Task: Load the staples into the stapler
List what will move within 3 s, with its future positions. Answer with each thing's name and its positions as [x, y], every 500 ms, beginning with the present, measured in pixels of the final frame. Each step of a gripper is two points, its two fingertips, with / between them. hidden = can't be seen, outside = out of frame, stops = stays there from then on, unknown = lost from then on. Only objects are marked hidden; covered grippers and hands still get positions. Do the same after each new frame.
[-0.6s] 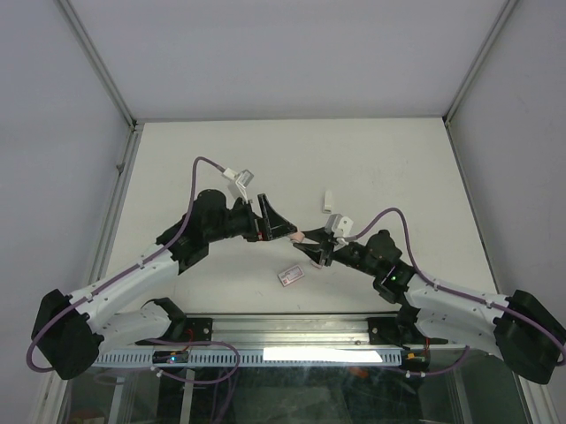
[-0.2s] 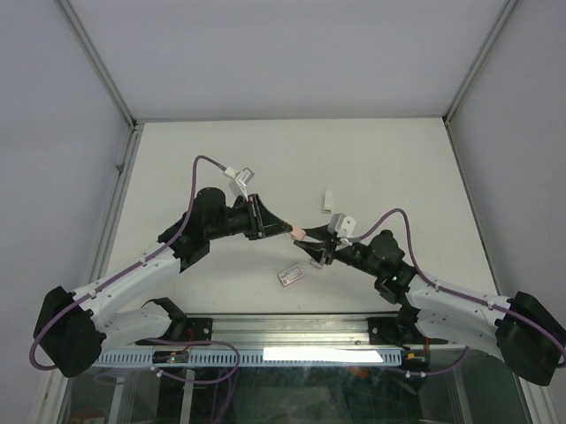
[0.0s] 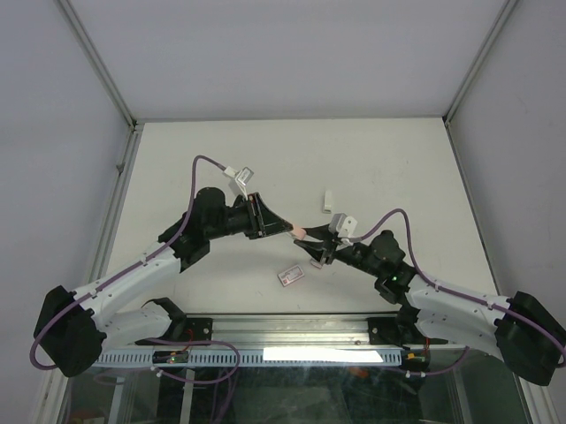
small pink stapler: [301, 234] [314, 212] [332, 198] [348, 193] hidden [338, 201] [338, 201]
robot's left gripper: [289, 227]/[292, 227] [270, 218]/[289, 218] [211, 186]/[237, 181] [202, 196]/[229, 188] [197, 196]/[224, 187] [173, 204]/[198, 189] [151, 224]/[176, 209]
robot's right gripper: [294, 239]/[298, 231] [298, 235]/[302, 228] [343, 201]/[350, 201] [343, 200]/[350, 200] [335, 204]/[344, 205] [332, 195]/[358, 197] [395, 201]/[422, 211]

